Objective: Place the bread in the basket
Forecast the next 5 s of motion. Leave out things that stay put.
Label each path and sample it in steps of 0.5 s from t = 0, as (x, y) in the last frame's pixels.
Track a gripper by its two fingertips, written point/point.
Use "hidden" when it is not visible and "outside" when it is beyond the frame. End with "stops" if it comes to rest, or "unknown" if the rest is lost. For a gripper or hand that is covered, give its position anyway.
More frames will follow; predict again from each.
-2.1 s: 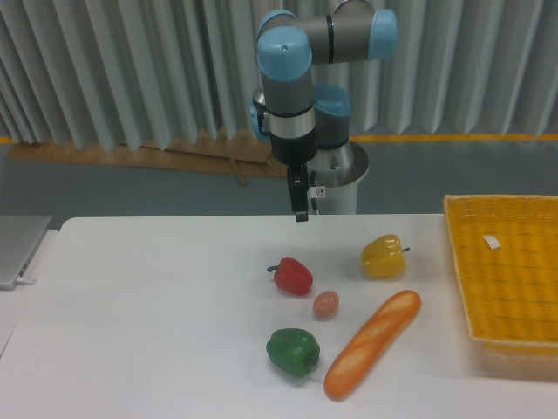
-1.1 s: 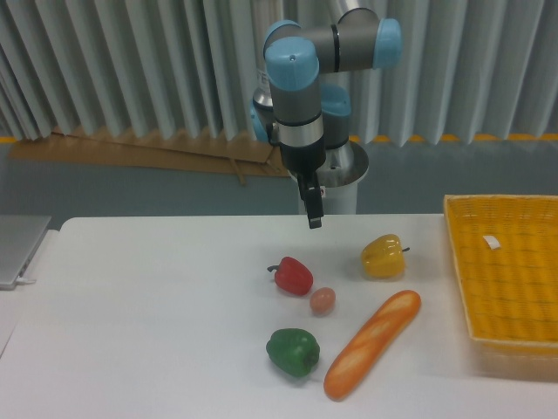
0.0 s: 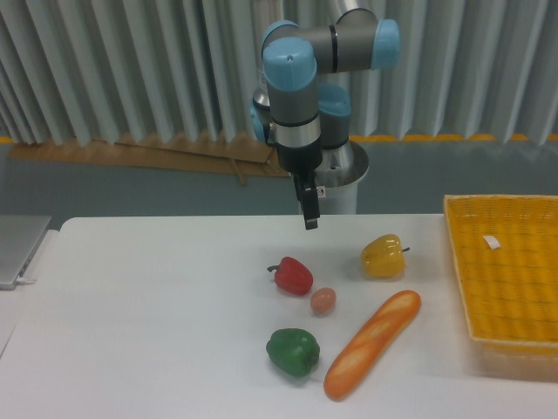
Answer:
gripper: (310, 227)/(302, 197) (320, 253)/(303, 225) (361, 273)/(333, 247) (377, 292)/(347, 265) (371, 288)/(343, 260) (371, 290)/(343, 261) (372, 294)/(344, 266) (382, 311)/(353, 283) (396, 328)/(365, 299) (402, 346)/(372, 316) (405, 358)/(374, 327)

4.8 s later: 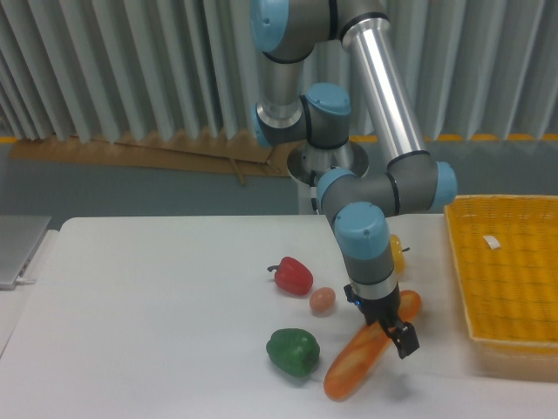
orange baguette bread: (371, 344) (370, 342) (366, 336) (364, 334) (368, 343) (368, 341) (365, 338) (357, 337) stops
gripper: (405, 355)/(374, 324) (403, 360)/(373, 329) (390, 359)/(362, 328) (389, 360)/(361, 328) (380, 352)/(369, 339) (377, 349)/(370, 340) (381, 342)/(374, 335) (390, 346)/(360, 316) (374, 348)/(343, 319) (363, 343)/(330, 317) (364, 348)/(331, 321)

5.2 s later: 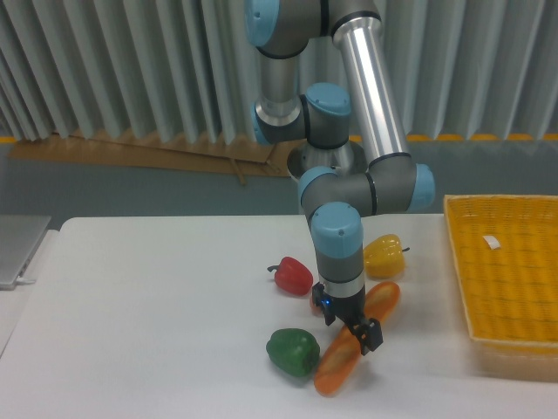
orange baguette bread: (357, 337) (357, 337) (357, 337) (356, 335) (359, 329) (365, 313) (390, 283) (415, 254) (460, 240) (504, 235) (528, 237)
gripper: (366, 351)/(333, 324) (369, 355)/(336, 328) (365, 352)/(340, 332) (360, 348)/(345, 335) (363, 339)/(351, 330) (363, 322)/(353, 314) (373, 283)/(365, 276) (405, 256)/(399, 249) (452, 247)/(447, 239) (500, 236)/(496, 228) (523, 244)/(519, 236)

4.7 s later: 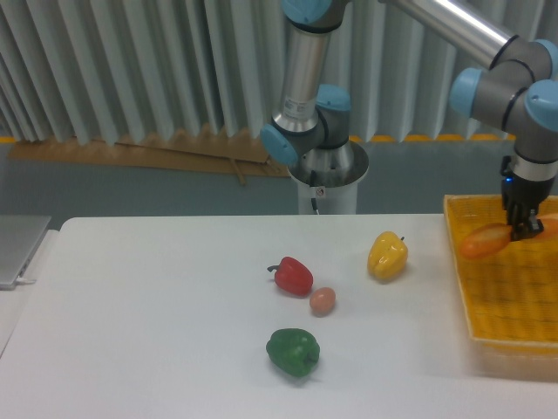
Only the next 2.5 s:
orange baguette bread: (522, 233) (532, 240) (539, 250) (533, 266) (530, 275) (530, 275)
gripper: (517, 239)/(513, 231) (525, 248)/(521, 240) (532, 259)/(524, 244) (543, 273)/(525, 240) (534, 277)/(514, 244) (479, 285)/(462, 252)

